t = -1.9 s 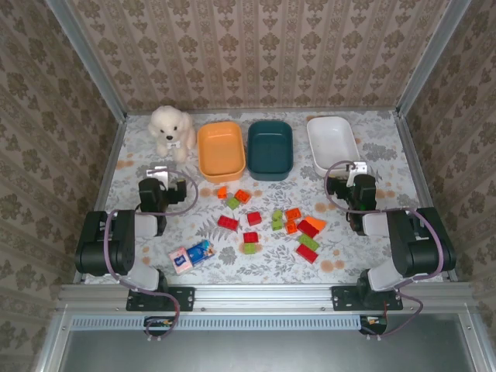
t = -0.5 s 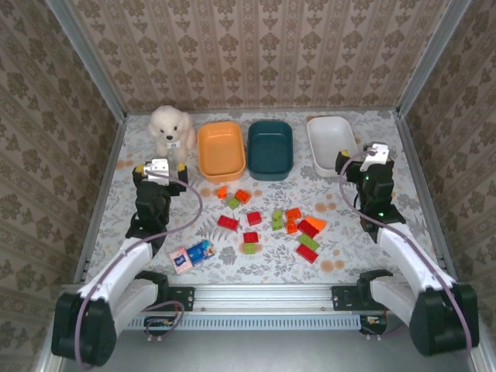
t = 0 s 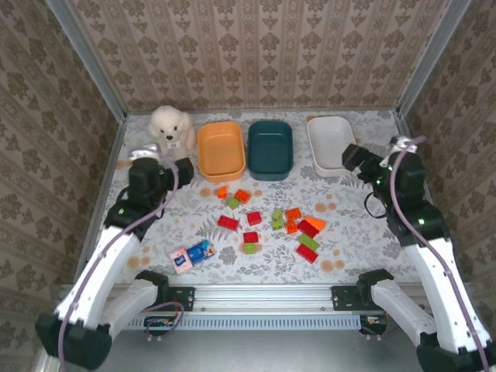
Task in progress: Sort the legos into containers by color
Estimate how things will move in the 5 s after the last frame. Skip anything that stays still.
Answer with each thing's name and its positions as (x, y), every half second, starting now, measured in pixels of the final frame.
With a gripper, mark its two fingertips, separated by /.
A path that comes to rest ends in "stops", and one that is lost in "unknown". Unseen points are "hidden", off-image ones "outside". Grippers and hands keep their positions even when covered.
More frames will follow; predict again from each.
small orange lego: (222, 192) (222, 192) (222, 192) (222, 192) (222, 192) (220, 172) (219, 156) (225, 160) stops
robot's left gripper: (156, 170)/(185, 162) (201, 192)/(226, 189) (209, 195)/(229, 192) (214, 193)/(227, 192) (218, 192)/(226, 192) (215, 161)/(222, 160) (215, 157)/(221, 155) (215, 157)/(231, 153) (215, 155)/(235, 152) (208, 180)/(228, 177) (208, 180)/(228, 177)
robot's right gripper: (351, 148)/(379, 161) (287, 192)/(314, 191) (278, 186)/(304, 184) (278, 184)/(302, 183) (278, 184)/(302, 183) (278, 184)/(301, 183) (285, 186)/(309, 186) (294, 202)/(321, 203) (300, 253)/(329, 250) (291, 257)/(313, 254) (295, 261)/(305, 258)

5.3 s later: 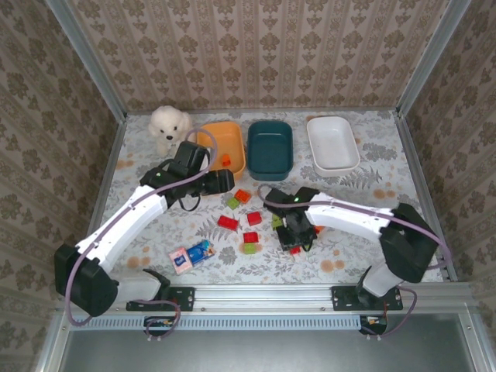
long red lego: (293, 244) (320, 167) (332, 153) hidden hidden (328, 158) stops
square green lego: (233, 203) (233, 203) (233, 203) (233, 203) (233, 203) hidden hidden hidden hidden hidden (273, 160)
robot's left gripper: (210, 185)/(230, 182) (235, 185)/(250, 182) (245, 161)/(262, 155) (228, 180)/(247, 175) (221, 199)/(240, 199) (224, 200)/(239, 208) (224, 202)/(237, 210) (231, 204)/(238, 208) (256, 155)/(263, 158) (265, 157)/(272, 158) (264, 157)/(277, 158)
robot's right gripper: (289, 247)/(297, 245) (316, 168)/(324, 169) (328, 153)/(335, 155) (322, 146)/(338, 150) (298, 162)/(317, 165) (302, 193)/(319, 196) (301, 194)/(317, 198) (300, 195)/(315, 199) (299, 185)/(315, 189) (305, 185)/(321, 190) (308, 190)/(326, 195)

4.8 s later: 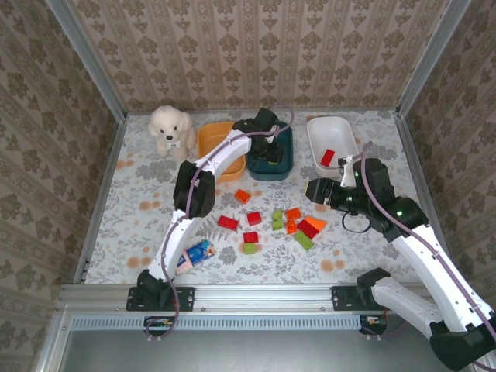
long red lego: (228, 223) (228, 223) (228, 223) (228, 223) hidden hidden hidden hidden (323, 140) stops
robot's left gripper: (265, 157)/(277, 159) (261, 139)/(276, 140) (208, 167)/(225, 163) (160, 215)/(176, 204) (157, 222)/(173, 211) (165, 217)/(180, 208) (206, 188)/(223, 185) (216, 180)/(232, 178) (218, 182)/(234, 180) (217, 188)/(236, 184) (231, 202)/(247, 191)
robot's right gripper: (307, 189)/(324, 194) (311, 187)/(328, 192) (266, 206)/(284, 199) (221, 226)/(239, 212) (224, 232)/(238, 218) (230, 221)/(236, 215) (314, 143)/(322, 144) (317, 136)/(325, 138) (317, 139)/(328, 143) (315, 120)/(329, 125) (289, 177)/(306, 177)

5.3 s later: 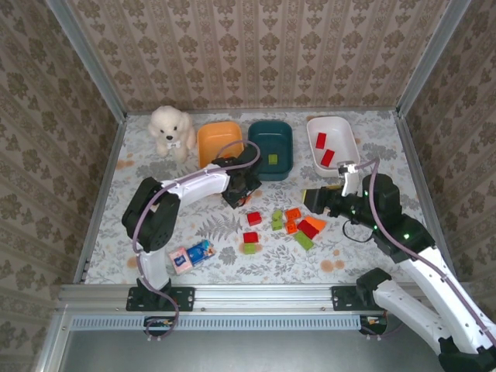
orange lego brick: (243, 196) hidden hidden hidden (215, 166) (212, 170) (212, 170) hidden (212, 170) stops
robot's left gripper: (237, 200)/(251, 188) (236, 202)/(245, 194) (233, 196)/(240, 191) (211, 159)/(219, 156) (210, 167)/(218, 165) (208, 163)/(221, 160) (216, 167)/(233, 164) (214, 196)/(232, 195) (214, 196)/(231, 195) (214, 196)/(231, 195) (215, 189)/(233, 187)
robot's right gripper: (303, 192)/(320, 189) (303, 199)/(321, 198) (301, 198)/(319, 198) (294, 187)/(311, 187) (294, 185)/(312, 185) (298, 187)/(317, 186) (297, 233)/(318, 230) (296, 247)/(320, 245) (298, 247)/(312, 244) (293, 246)/(301, 244) (284, 196)/(292, 195)

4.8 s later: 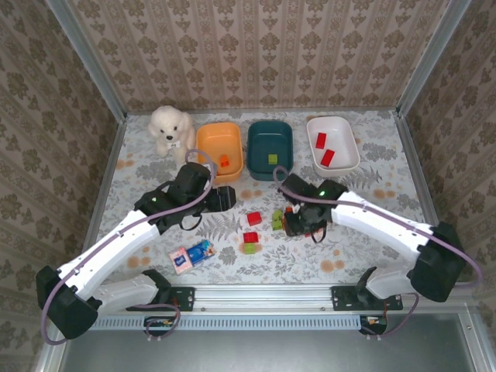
robot's left gripper: (215, 197)/(232, 196) (210, 177)/(227, 174) (203, 180)/(220, 175) (204, 181)/(221, 176) (206, 182)/(223, 178) (223, 195)/(240, 193) (234, 207)/(251, 206) (261, 211)/(275, 217) (242, 244)/(261, 250) (241, 250)/(259, 251) (242, 247)/(251, 248)
robot's right gripper: (292, 231)/(300, 229) (264, 165)/(271, 165) (255, 164)/(262, 165) (253, 162)/(267, 165) (268, 132)/(283, 134) (298, 195)/(315, 196) (303, 221)/(320, 222) (313, 212)/(331, 213) (313, 213)/(332, 214) (305, 216)/(323, 217) (303, 215)/(320, 215)

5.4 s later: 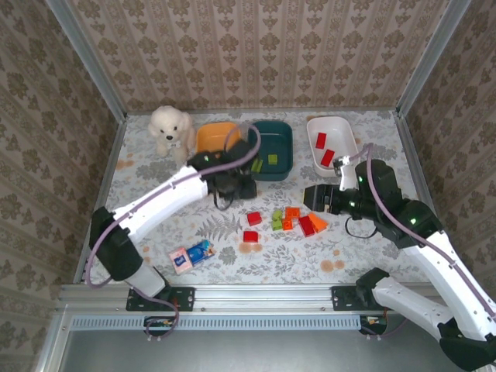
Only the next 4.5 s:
long red lego: (307, 226) (307, 226) (307, 226) (307, 226) (307, 226) (307, 226) (307, 226) hidden (332, 154) (338, 157)
orange sloped lego: (317, 222) (317, 222) (317, 222) (317, 222) (317, 222) hidden hidden (312, 213) stops
robot's left gripper: (241, 196)/(250, 195) (258, 140)/(266, 140) (261, 151)/(269, 150) (262, 146)/(274, 143) (239, 143)/(253, 140) (220, 183)/(234, 179) (221, 183)/(236, 180) (225, 185)/(240, 183) (236, 178)/(251, 175) (247, 175)/(262, 174)
robot's right gripper: (303, 194)/(320, 194) (302, 174)/(319, 177) (306, 171)/(323, 176) (307, 179)/(324, 184) (301, 232)/(321, 236) (297, 232)/(318, 235) (298, 230)/(312, 230) (301, 226)/(310, 225) (325, 155)/(333, 156) (336, 157)/(343, 159)

